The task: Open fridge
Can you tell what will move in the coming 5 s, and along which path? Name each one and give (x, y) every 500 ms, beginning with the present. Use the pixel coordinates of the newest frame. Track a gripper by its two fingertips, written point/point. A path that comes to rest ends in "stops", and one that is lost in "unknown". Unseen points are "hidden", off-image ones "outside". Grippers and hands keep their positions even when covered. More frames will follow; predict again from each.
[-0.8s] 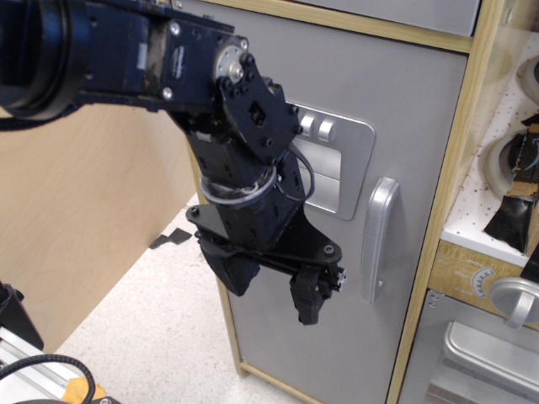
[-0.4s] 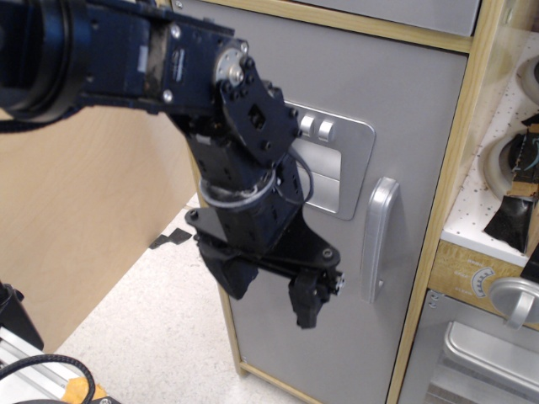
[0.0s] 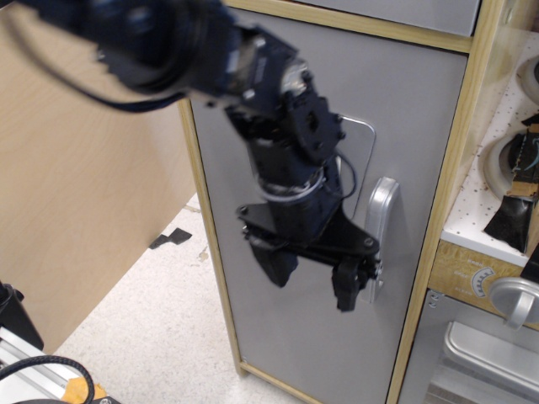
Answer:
grey toy fridge door: (317, 204) (317, 204) (317, 204) (317, 204) (317, 204) (315, 207) (298, 224) (291, 229) stops
black robot gripper: (281, 286)/(345, 311) (314, 265)/(373, 287) (333, 251)/(386, 269) (348, 238)/(395, 252) (361, 230)/(390, 237) (351, 240)/(380, 248) (311, 274)/(340, 283) (316, 329)/(382, 349) (391, 310)/(463, 339) (439, 269)/(506, 304) (408, 256)/(470, 289)

